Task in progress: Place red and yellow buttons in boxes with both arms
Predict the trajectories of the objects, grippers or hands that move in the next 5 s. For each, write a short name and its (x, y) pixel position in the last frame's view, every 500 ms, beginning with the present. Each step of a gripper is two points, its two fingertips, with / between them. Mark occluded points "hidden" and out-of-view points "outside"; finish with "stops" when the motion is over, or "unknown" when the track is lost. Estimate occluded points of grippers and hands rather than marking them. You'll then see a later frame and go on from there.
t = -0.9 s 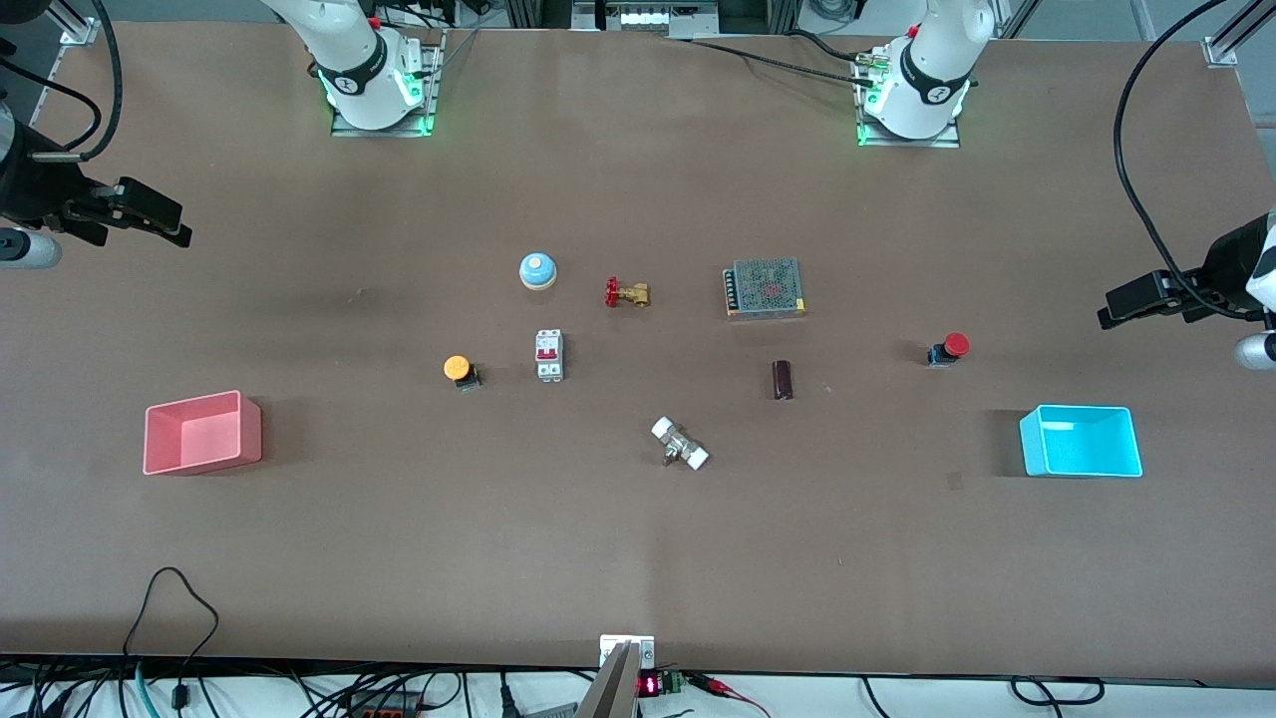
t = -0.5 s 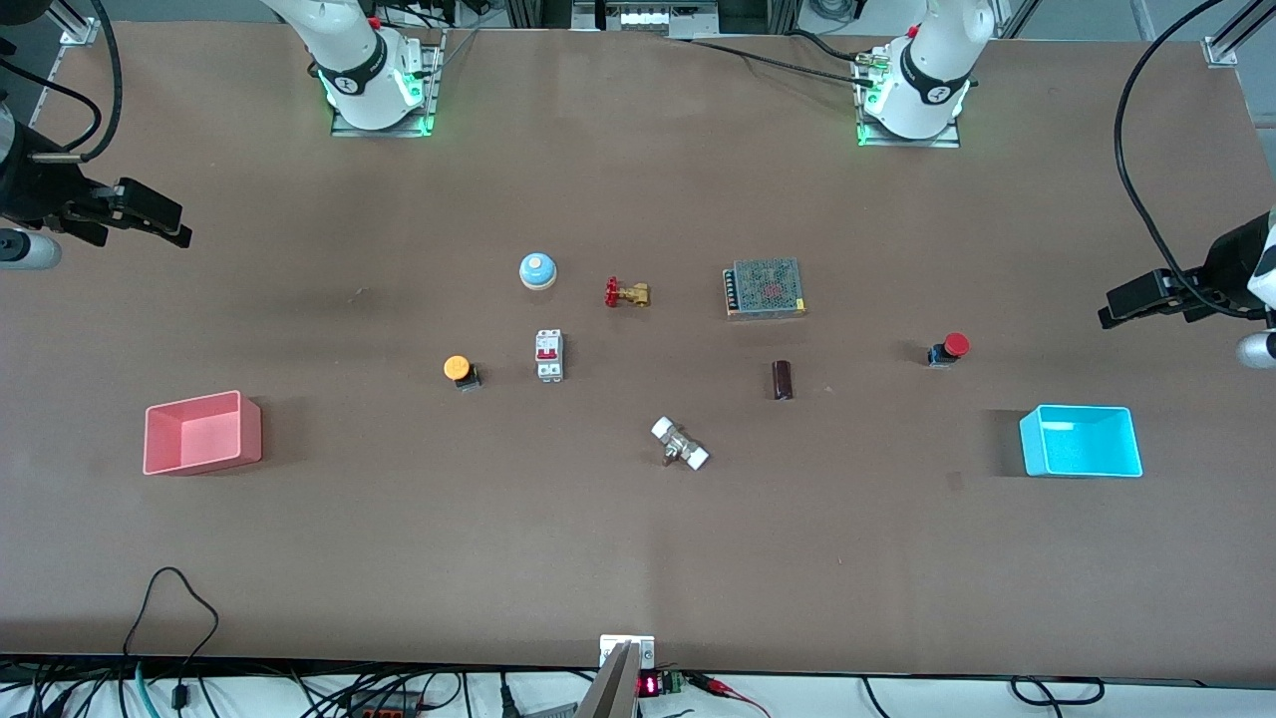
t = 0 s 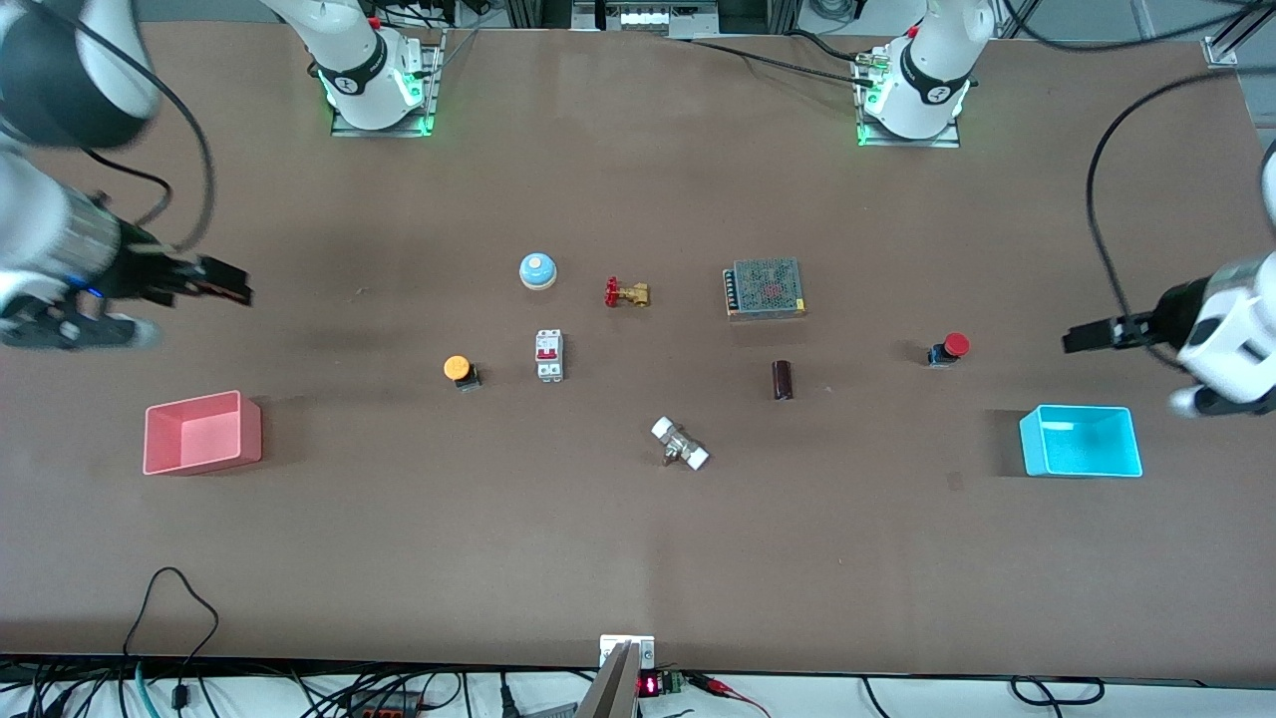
yellow push button: (461, 371) (461, 371) (461, 371) (461, 371) (461, 371) (461, 371) (461, 371) (461, 371) (389, 376) (238, 380) (168, 400)
red push button: (949, 349) (949, 349) (949, 349) (949, 349) (949, 349) (949, 349) (949, 349) (967, 360) (1053, 382) (1104, 410) (1105, 426)
robot's left gripper: (1067, 344)/(1135, 337) (1000, 394)/(1059, 388) (958, 385)/(1011, 382) (940, 367)/(992, 365) (926, 347)/(975, 347) (919, 346)/(968, 350) (924, 345)/(957, 348) (942, 357)/(964, 359) (1040, 376)/(1064, 375) (1087, 413)/(1113, 411) (1093, 426)/(1118, 426)
robot's right gripper: (174, 299)/(244, 298) (276, 357)/(339, 355) (378, 358)/(435, 357) (402, 369)/(457, 365) (420, 377)/(473, 370) (428, 379)/(481, 370) (445, 382)/(486, 374) (452, 383)/(476, 378) (400, 401)/(427, 396) (203, 396)/(234, 388) (144, 415)/(175, 406)

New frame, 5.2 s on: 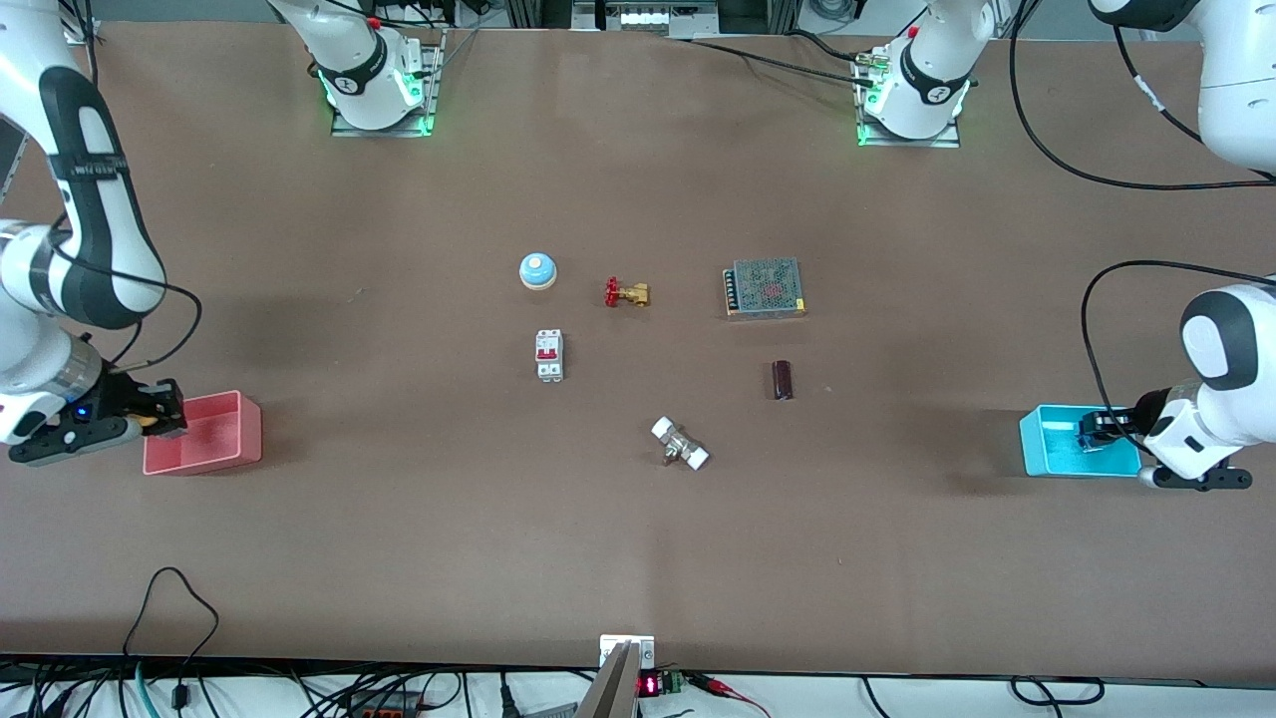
yellow push button: (162, 415) (188, 429) (202, 434) stops
robot's left gripper: (1082, 429)/(1106, 429) (1072, 431)/(1095, 431) (1057, 431)/(1079, 432) (1055, 436)/(1094, 436) (1076, 445)/(1136, 450) (1093, 414)/(1166, 416) (1075, 368)/(1143, 366) (1071, 367)/(1140, 365) (1067, 365)/(1136, 362) (1085, 357)/(1154, 353) (1091, 331)/(1163, 327)
robot's right gripper: (152, 431)/(181, 423) (179, 443)/(206, 436) (194, 443)/(220, 436) (202, 443)/(227, 437) (203, 444)/(230, 437) (193, 446)/(232, 437) (180, 442)/(220, 432) (140, 414)/(181, 402) (169, 326)/(221, 321) (167, 304)/(245, 293) (162, 290)/(243, 278)

